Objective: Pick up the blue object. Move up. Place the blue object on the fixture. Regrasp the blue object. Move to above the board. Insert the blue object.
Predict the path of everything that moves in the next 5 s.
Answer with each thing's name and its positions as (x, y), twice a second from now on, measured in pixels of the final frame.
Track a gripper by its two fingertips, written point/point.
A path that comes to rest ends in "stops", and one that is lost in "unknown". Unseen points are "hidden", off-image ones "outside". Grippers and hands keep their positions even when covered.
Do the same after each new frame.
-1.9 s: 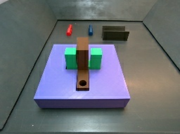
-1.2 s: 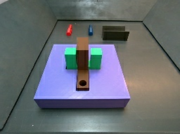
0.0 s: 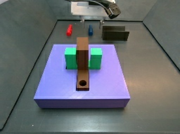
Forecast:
blue hexagonal peg: (91, 30) (91, 30) (90, 30) (89, 29) (89, 27) (89, 25) (88, 20) (94, 18) (100, 16) (107, 14) (112, 17)
gripper: (100, 28)/(84, 28) (98, 32)/(82, 31) (94, 33)/(85, 33) (92, 32)/(86, 32) (91, 32)/(84, 32) (92, 32)/(85, 32) (92, 23)/(85, 23) (98, 20)/(90, 19) (105, 17)/(97, 17) (112, 14)/(103, 14) (117, 18)/(109, 17)

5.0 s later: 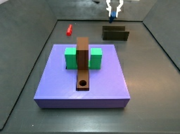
blue hexagonal peg: (112, 17) (114, 26) (114, 29) (114, 29) (114, 29) (114, 29) (114, 29) (114, 29) (114, 29) hidden hidden
gripper: (117, 18)/(109, 17) (119, 27)/(111, 27) (125, 25)/(106, 24) (134, 13)/(114, 15) (136, 12)/(115, 13) (134, 10)/(114, 12) (132, 8)/(112, 10) (131, 15)/(111, 18) (131, 21)/(112, 23) (132, 23)/(113, 24) (127, 25)/(109, 26)

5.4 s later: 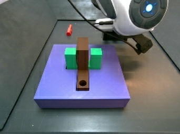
gripper: (126, 27)/(108, 28) (122, 28)/(111, 29) (121, 28)/(113, 28) (121, 28)/(113, 28) (119, 29)/(111, 29) (124, 3)/(115, 4) outside outside outside outside outside

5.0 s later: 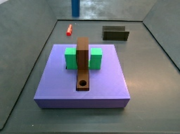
blue hexagonal peg: (75, 2) (80, 20) (85, 37) (89, 50) (91, 55) (90, 60) (87, 64) (84, 68) (83, 68) (83, 70) (85, 75)
gripper: outside (87, 17)/(61, 15) (99, 38)/(78, 38) (97, 48)/(77, 49) (100, 54)/(81, 55) (99, 55)/(81, 55) (89, 61)/(71, 60) (92, 64)/(75, 63) (91, 63)/(74, 62) (93, 69)/(77, 69) (92, 74)/(77, 74)

